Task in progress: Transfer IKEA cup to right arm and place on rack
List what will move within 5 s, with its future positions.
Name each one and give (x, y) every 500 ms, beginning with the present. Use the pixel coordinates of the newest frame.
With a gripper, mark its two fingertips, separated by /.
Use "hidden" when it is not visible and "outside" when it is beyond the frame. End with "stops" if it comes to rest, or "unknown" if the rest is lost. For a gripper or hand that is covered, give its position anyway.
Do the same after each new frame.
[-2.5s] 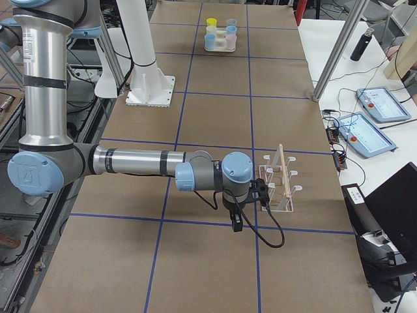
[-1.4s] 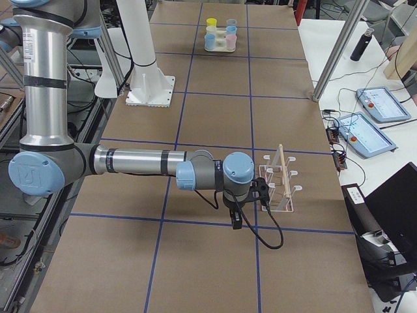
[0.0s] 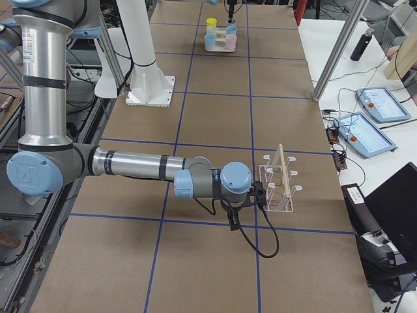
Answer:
grey cup: (231, 25) (236, 17) (240, 10) (243, 7) (242, 23) (241, 39) (241, 44) (242, 36) (243, 28) (237, 24) (230, 20)
robot's left gripper: (232, 18)/(230, 23) (230, 23)/(229, 24) (236, 12)/(236, 12) outside (243, 5)/(243, 5) (243, 31)/(244, 31) (237, 48)/(237, 48) (240, 42)/(241, 41) (239, 32)/(239, 31) (234, 27)/(234, 27) (224, 26)/(224, 26)
robot's right gripper: (228, 201)/(232, 224) (228, 200)/(232, 223) (228, 199)/(232, 222) (229, 187)/(234, 209) (234, 159)/(240, 180) (242, 125)/(246, 145) (245, 93)/(246, 111) (235, 63)/(234, 82) (228, 41)/(224, 60) (225, 23)/(221, 42) (226, 15)/(221, 34)

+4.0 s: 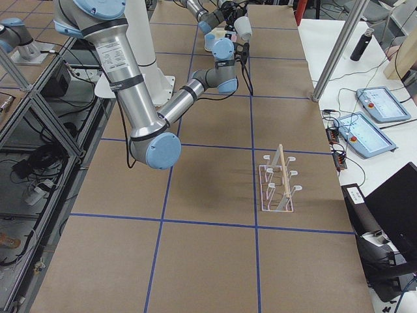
grey cup: (243, 27) (236, 23) (229, 19) (224, 16) (223, 17) (226, 20) (229, 24) (242, 50) (255, 84) (261, 105) (267, 127)
robot's left gripper: (239, 31)/(239, 31) (233, 27)/(234, 27) (223, 26)/(224, 25) (221, 24)/(221, 23) (219, 25)/(220, 23) (215, 29)/(224, 17) (220, 30)/(229, 14) (237, 29)/(244, 13) (246, 34)/(250, 21) (248, 37)/(252, 26) (248, 39)/(252, 28)
robot's right gripper: (227, 39)/(224, 58) (225, 22)/(221, 41) (226, 15)/(221, 33) (226, 13)/(221, 32) (226, 14)/(221, 30) (226, 14)/(223, 27) (228, 18)/(225, 30) (236, 45)/(234, 57) (258, 83)/(257, 97) (273, 109)/(274, 123) (267, 127)/(268, 141)

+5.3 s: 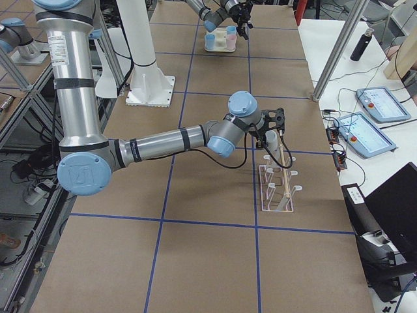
grey cup: (271, 140) (271, 143) (270, 146) (269, 150) (268, 157) (267, 163) stops
robot's left gripper: (248, 39)/(252, 29) (248, 39)/(252, 29) (248, 39)/(252, 29) (248, 39)/(252, 29) (248, 39)/(252, 29) (248, 41)/(251, 32) (252, 30)/(252, 28) (241, 16)/(239, 18) (221, 10)/(220, 14) (215, 14)/(213, 18) (212, 19)/(211, 22)
robot's right gripper: (265, 132)/(266, 146) (264, 137)/(264, 150) (262, 139)/(263, 153) (264, 140)/(264, 153) (263, 144)/(263, 157) (263, 143)/(263, 161) (263, 136)/(263, 155) (261, 132)/(260, 151) stops

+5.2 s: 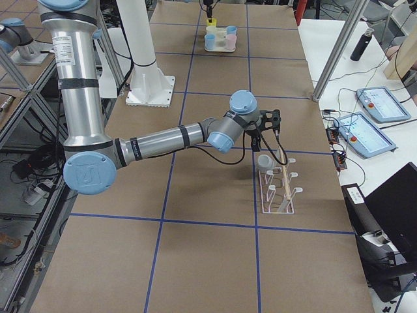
yellow cup: (211, 24) (215, 18) (220, 12) (230, 16) (240, 22) (247, 29) (246, 39) (242, 35) (235, 31) (227, 28) (224, 27)
robot's left gripper: (211, 21)/(211, 23) (211, 21)/(211, 21) (219, 11)/(219, 11) (231, 11)/(231, 11) (243, 18)/(243, 18) (246, 31)/(246, 31) (244, 41)/(244, 41) (240, 40)/(241, 39) (231, 37)/(231, 36) (224, 32)/(225, 32) (221, 32)/(221, 31)
robot's right gripper: (259, 129)/(259, 148) (259, 128)/(259, 147) (259, 127)/(258, 146) (256, 121)/(255, 139) (253, 102)/(250, 120) (251, 84)/(246, 102) (246, 71)/(240, 89) (238, 58)/(232, 77) (233, 41)/(226, 59) (231, 32)/(225, 49) (230, 31)/(224, 49)

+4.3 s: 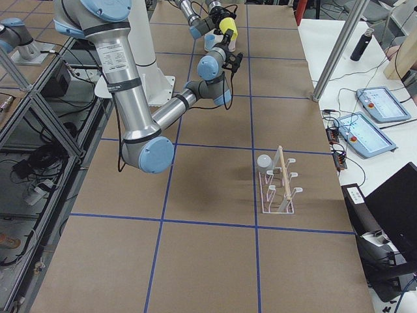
yellow cup: (228, 28) (225, 27) (222, 26) (219, 26) (217, 26) (216, 27) (216, 26) (228, 47) (247, 82) (269, 109) (273, 128)
robot's left gripper: (226, 34)/(226, 34) (222, 32)/(223, 31) (218, 32)/(218, 32) (215, 34)/(215, 33) (213, 35)/(213, 34) (213, 35)/(213, 34) (212, 38)/(217, 31) (215, 40)/(224, 24) (224, 43)/(230, 27) (227, 49)/(233, 34) (228, 53)/(234, 39)
robot's right gripper: (231, 34)/(225, 51) (231, 31)/(224, 49) (229, 29)/(222, 47) (226, 27)/(220, 45) (226, 26)/(220, 44) (224, 26)/(218, 43) (223, 27)/(218, 39) (228, 37)/(226, 49) (246, 73)/(245, 86) (269, 99)/(269, 113) (278, 133)/(280, 148)

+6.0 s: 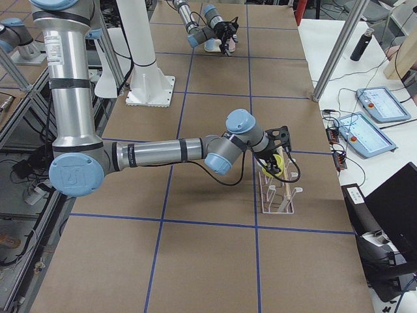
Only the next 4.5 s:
yellow cup: (273, 165) (272, 168) (271, 170) (271, 171) (270, 172) (268, 174) (265, 177) stops
robot's left gripper: (231, 55)/(237, 42) (231, 56)/(237, 43) (231, 57)/(237, 44) (231, 57)/(237, 44) (231, 56)/(237, 44) (234, 55)/(237, 45) (250, 36)/(251, 31) (258, 12)/(257, 14) (247, 13)/(246, 17) (236, 16)/(235, 21)
robot's right gripper: (277, 157)/(279, 171) (276, 160)/(278, 174) (275, 163)/(277, 176) (275, 163)/(276, 177) (275, 162)/(277, 177) (273, 153)/(276, 171) (260, 142)/(262, 162) (252, 138)/(252, 157) stops

